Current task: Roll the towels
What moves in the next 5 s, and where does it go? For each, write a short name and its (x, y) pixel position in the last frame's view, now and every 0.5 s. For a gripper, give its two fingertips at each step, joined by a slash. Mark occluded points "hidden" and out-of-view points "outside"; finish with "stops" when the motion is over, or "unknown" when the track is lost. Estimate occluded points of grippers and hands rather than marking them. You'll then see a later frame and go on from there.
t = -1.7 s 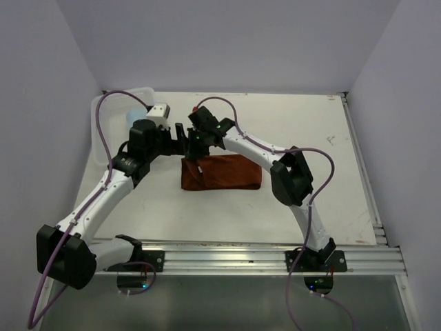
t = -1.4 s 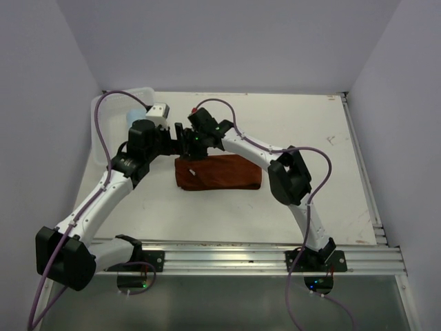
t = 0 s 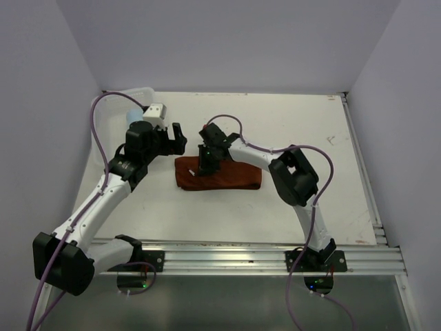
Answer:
robot's left gripper: (163, 138)/(186, 139) (162, 137)/(185, 139) (159, 135)/(182, 136) (154, 133)/(178, 134) (158, 135)/(181, 137) (169, 140)/(191, 144) (173, 141)/(195, 146) (179, 144)/(201, 149) (210, 134)/(230, 140) (243, 142)/(261, 147) (245, 142)/(263, 147)
robot's right gripper: (198, 175)/(199, 175) (192, 185)/(193, 185) (191, 187)/(194, 186) (190, 185)/(193, 184) (233, 161)/(234, 161) (253, 182)/(253, 182) (258, 188)/(258, 188) (255, 172)/(256, 172) (265, 174)/(268, 176) (263, 180)/(269, 183) (259, 181)/(265, 185)

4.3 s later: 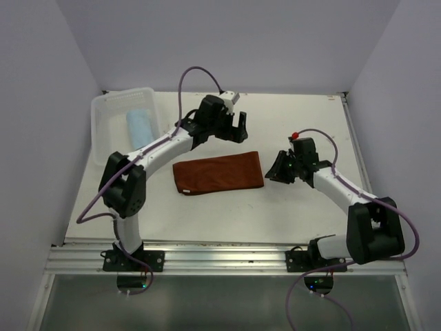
rust-brown towel: (218, 173) (218, 173) (218, 173) (219, 174) (220, 174) (224, 174) (224, 174) (224, 175) (227, 175) stops
robot's left gripper: (228, 131)/(247, 137) (243, 145)/(262, 150) (245, 142)/(263, 147) (250, 146)/(268, 150) (255, 156)/(269, 158) (256, 155)/(267, 156) (256, 157)/(267, 157) (257, 157)/(265, 158) (259, 157)/(265, 158) (267, 158)/(270, 158) (265, 152)/(267, 152)
robot's right gripper: (266, 176)/(270, 178) (261, 177)/(267, 180) (258, 181)/(264, 184) (261, 185)/(261, 185) (260, 184)/(260, 184) (263, 184)/(264, 184) (264, 185)/(264, 185) (261, 186)/(261, 186) (267, 186)/(267, 186) (275, 185)/(275, 185) (270, 183)/(271, 183)

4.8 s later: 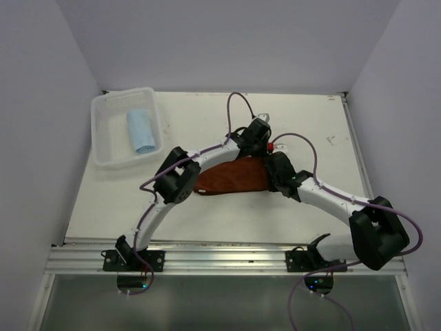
robot's left gripper: (266, 154)/(268, 154) (261, 152)/(264, 152) (256, 153)/(258, 153) (254, 155)/(255, 155) (254, 155)/(255, 155) (255, 156)/(255, 156) (254, 156)/(255, 156) (253, 155)/(253, 155) (247, 143)/(248, 143) (244, 140)/(245, 140) (245, 147)/(246, 147)
robot's right gripper: (273, 183)/(273, 183) (269, 182)/(269, 182) (263, 185)/(263, 185) (255, 190)/(261, 188) (256, 182)/(265, 181) (265, 179)/(273, 181) (262, 186)/(270, 188) (263, 185)/(264, 186) (272, 187)/(273, 187) (270, 185)/(271, 185) (274, 183)/(275, 182)

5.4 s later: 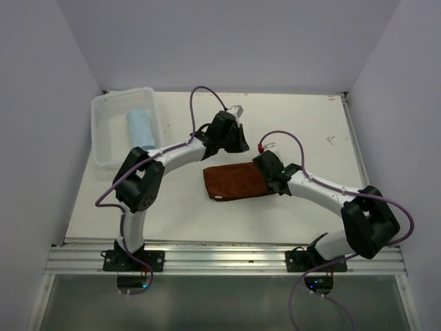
robot's left gripper: (247, 148)/(248, 148) (242, 141)/(243, 141) (247, 133)/(248, 133) (261, 139)/(261, 139) (277, 155)/(277, 155) (276, 167)/(276, 167) (274, 169)/(274, 169) (271, 169)/(271, 169) stops
robot's right gripper: (277, 183)/(278, 183) (278, 183)/(279, 183) (276, 187)/(277, 186) (277, 187)/(277, 187) (277, 187)/(277, 186) (277, 187)/(277, 186) (274, 189)/(276, 185) (267, 193)/(271, 184) (268, 185)/(274, 180) (278, 179)/(289, 179) (276, 186)/(284, 193)

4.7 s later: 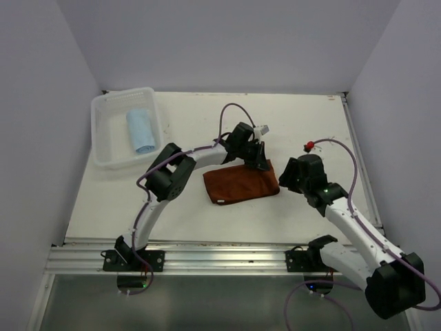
rust-brown towel: (240, 183) (239, 184) (238, 184) (238, 184) (238, 184) (238, 186) (238, 187) (238, 188) (238, 189) (235, 191) (231, 191)
robot's left gripper: (268, 169)/(268, 169) (267, 170)/(267, 170) (266, 170)/(266, 170) (266, 171)/(266, 171) (266, 171)/(266, 171) (265, 171)/(265, 171) (263, 166)/(263, 166) (265, 154)/(265, 154) (263, 159)/(263, 159) (262, 159)/(262, 159) (261, 165)/(261, 165)
robot's right gripper: (280, 178)/(292, 182) (272, 185)/(280, 193) (271, 185)/(280, 194) (273, 183)/(280, 192) (270, 186)/(275, 193) (269, 191)/(271, 192) (273, 191)/(274, 191) (273, 192)/(274, 192) (271, 192)/(272, 191) (266, 193)/(267, 192) (258, 194)/(259, 194)

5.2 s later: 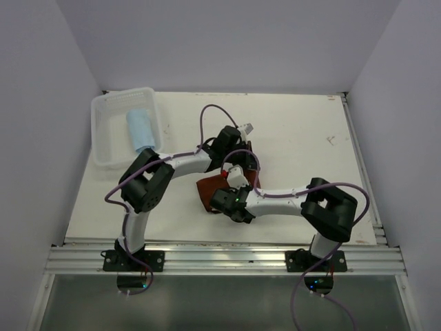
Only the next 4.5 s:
robot's left gripper: (260, 169)/(260, 169) (253, 173)/(253, 173) (251, 174)/(251, 174) (252, 174)/(252, 174) (252, 174)/(252, 174) (250, 176)/(250, 176) (249, 176)/(249, 176) (249, 177)/(249, 177) (248, 176)/(248, 176) (242, 158)/(242, 158)
robot's right gripper: (255, 195)/(256, 194) (253, 194)/(254, 193) (251, 196)/(258, 192) (248, 195)/(262, 188) (256, 202)/(270, 197) (259, 191)/(270, 193) (256, 192)/(266, 197) (252, 196)/(260, 200) (256, 197)/(258, 197) (261, 197)/(263, 197)

